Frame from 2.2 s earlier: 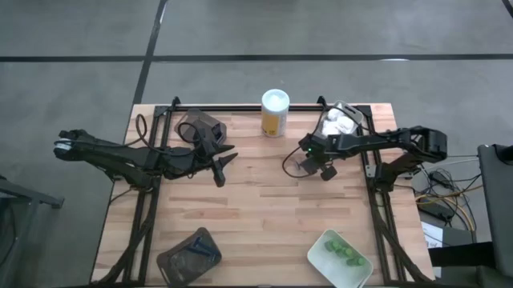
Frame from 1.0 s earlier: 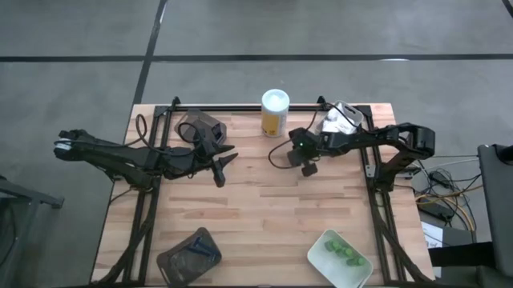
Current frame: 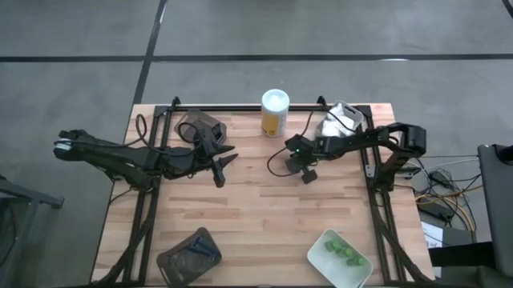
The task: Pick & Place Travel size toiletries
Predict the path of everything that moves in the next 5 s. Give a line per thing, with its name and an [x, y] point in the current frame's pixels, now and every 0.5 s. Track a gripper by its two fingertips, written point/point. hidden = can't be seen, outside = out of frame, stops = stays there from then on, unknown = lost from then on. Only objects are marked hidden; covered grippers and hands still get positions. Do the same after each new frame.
robot's left gripper: [234, 146]/[237, 152] [234, 146]/[237, 153] [234, 146]/[237, 153] [233, 146]/[236, 152] [234, 148]/[237, 154] [237, 152]/[240, 157] [238, 153]/[241, 159] [244, 169]/[246, 176] [245, 176]/[247, 183] stops
robot's right gripper: [290, 165]/[290, 165] [270, 172]/[270, 172] [243, 183]/[243, 183] [252, 178]/[252, 178] [290, 175]/[290, 175] [315, 173]/[315, 173] [321, 165]/[321, 165] stops

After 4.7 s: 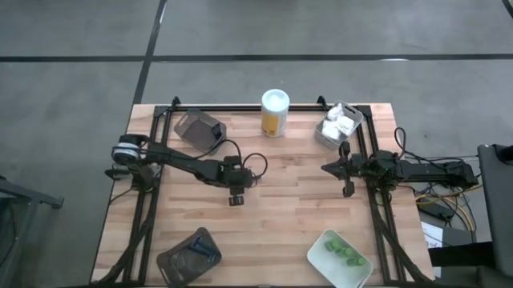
blue disposable razor: [247, 182] [247, 182] [246, 177] [245, 173] [243, 168] [238, 182] [215, 226] [198, 250] [192, 255] stops
robot's left gripper: [245, 179]/[246, 186] [246, 181]/[246, 186] [246, 184]/[246, 186] [246, 177]/[246, 178] [240, 166]/[240, 168] [237, 174]/[237, 176] [218, 222]/[217, 224] [189, 253]/[187, 255] stops

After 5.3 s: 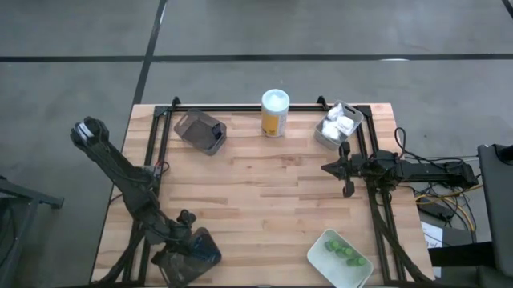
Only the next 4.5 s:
robot's left gripper: [190, 256]/[189, 258] [192, 258]/[191, 260] [193, 254]/[192, 256] [194, 253]/[191, 257] [193, 254]/[189, 260] [197, 258]/[193, 265] [212, 236]/[209, 243] [205, 201]/[202, 207] [202, 174]/[201, 180] [202, 172]/[201, 178]

